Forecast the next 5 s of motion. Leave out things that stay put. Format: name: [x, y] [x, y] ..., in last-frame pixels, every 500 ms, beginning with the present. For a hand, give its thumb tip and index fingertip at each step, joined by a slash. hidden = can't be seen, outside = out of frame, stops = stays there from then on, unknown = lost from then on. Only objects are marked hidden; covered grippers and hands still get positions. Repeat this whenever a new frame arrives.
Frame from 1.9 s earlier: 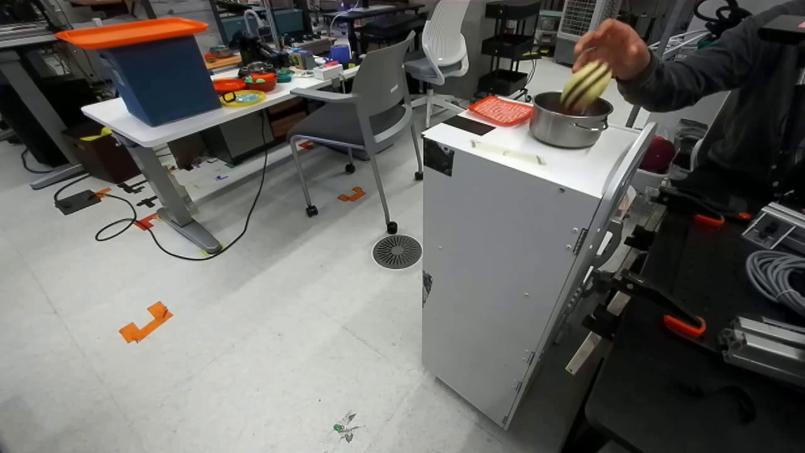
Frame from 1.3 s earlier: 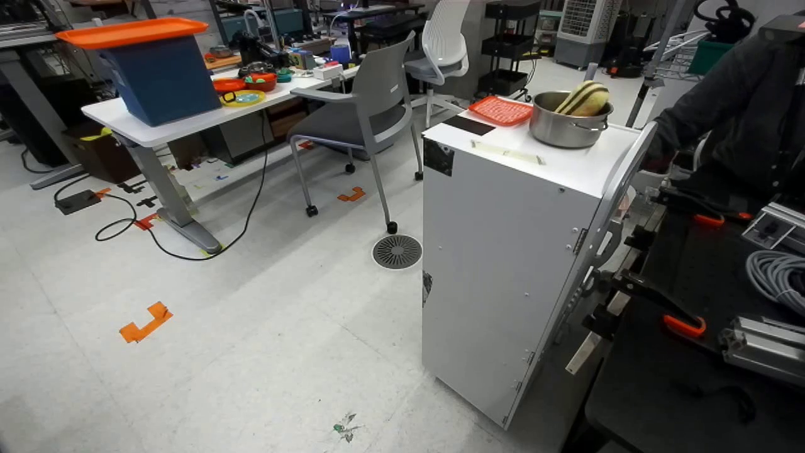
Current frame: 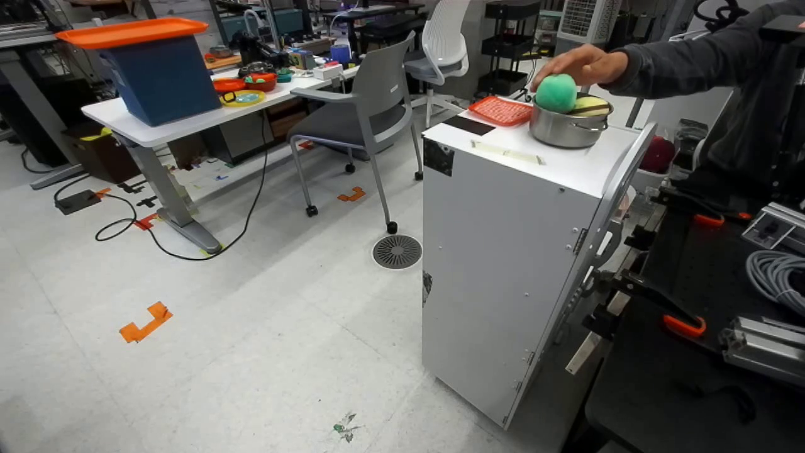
magenta plush radish with green leaves: hidden hidden hidden hidden [601, 44] [582, 72] [577, 93] [573, 98] stops
human hand: [567, 81]/[535, 83] [580, 63]/[558, 64] outside outside [609, 45]/[582, 30] [590, 68]/[573, 59] [575, 93]/[561, 91] [569, 102]/[550, 99] [576, 93]/[557, 86] [584, 85]/[564, 74] [589, 84]/[569, 71]

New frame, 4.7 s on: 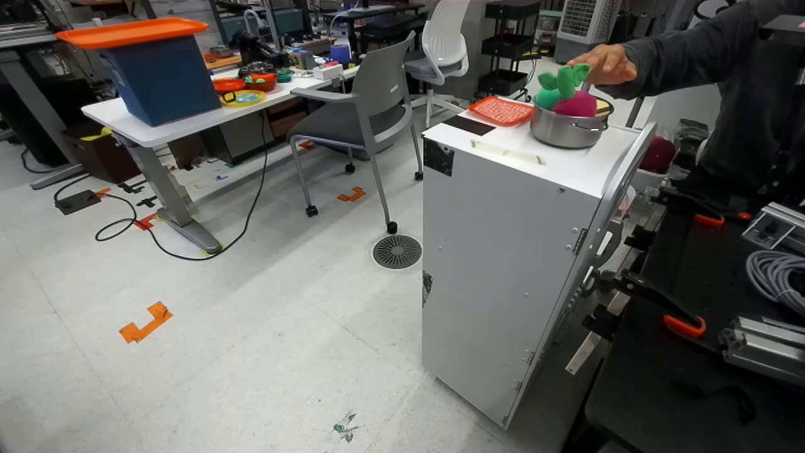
human hand: [587, 81]/[567, 68] [591, 86]/[571, 74] [594, 92]/[574, 81] [595, 95]/[578, 82] [593, 86]/[580, 69] [594, 92]/[580, 77] [596, 96]/[579, 85] [601, 104]/[585, 91] [608, 114]/[594, 97] [612, 119]/[599, 102] [614, 120]/[602, 105]

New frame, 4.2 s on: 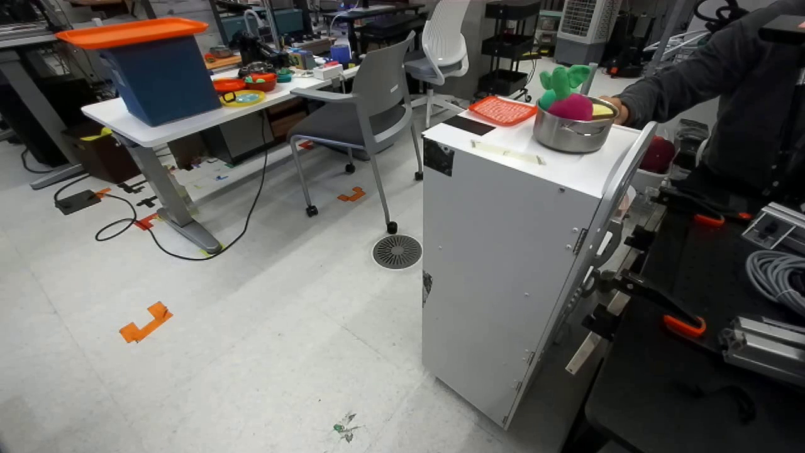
human hand: [611, 118]/[597, 99] [613, 119]/[600, 103] [615, 121]/[603, 106] [616, 121]/[604, 107] [616, 121]/[603, 107] [616, 121]/[602, 107] [616, 121]/[603, 108] [623, 123]/[611, 117] [657, 167]/[645, 169] [709, 188]/[695, 186] outside

